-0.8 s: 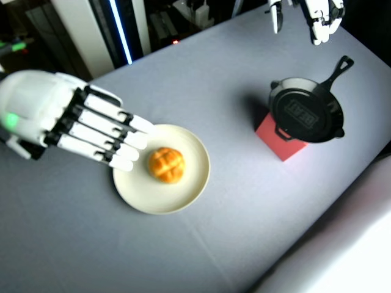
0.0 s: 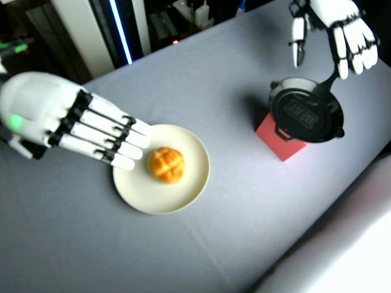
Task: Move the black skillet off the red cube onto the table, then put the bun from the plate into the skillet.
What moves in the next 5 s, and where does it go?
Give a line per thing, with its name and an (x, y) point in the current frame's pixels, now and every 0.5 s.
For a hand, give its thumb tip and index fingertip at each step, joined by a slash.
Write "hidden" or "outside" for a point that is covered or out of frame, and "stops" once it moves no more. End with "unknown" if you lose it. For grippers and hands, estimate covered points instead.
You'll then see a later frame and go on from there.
black skillet: (308, 107) (308, 107) (308, 107) (290, 87) (272, 66) (249, 55) (237, 66) (233, 79) (226, 85) stops
left robot hand: (117, 110)/(151, 130) (120, 112)/(150, 131) (123, 108)/(154, 130) (124, 108)/(154, 130) (124, 107)/(154, 130) (125, 108)/(154, 130) (125, 108)/(153, 130) (125, 109)/(153, 130) (125, 110)/(152, 132) (135, 127)/(163, 145) (146, 145)/(175, 159)
right robot hand: (298, 66)/(343, 78) (307, 82)/(348, 109) (318, 87)/(334, 100) (304, 69)/(319, 81) (290, 50)/(305, 61) (273, 40)/(283, 54) (261, 46)/(269, 62) (253, 57)/(265, 70) (243, 63)/(256, 79) (244, 52)/(266, 62) (244, 41)/(276, 45)

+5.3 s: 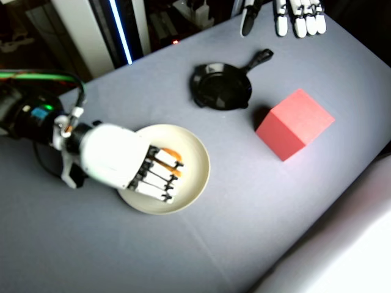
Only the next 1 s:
golden bun: (166, 165) (190, 111) (213, 78)
left robot hand: (153, 156)/(181, 167) (189, 106)/(211, 109) (215, 74)/(237, 67)
right robot hand: (244, 35)/(282, 35) (247, 32)/(291, 30) (264, 14)/(318, 11)

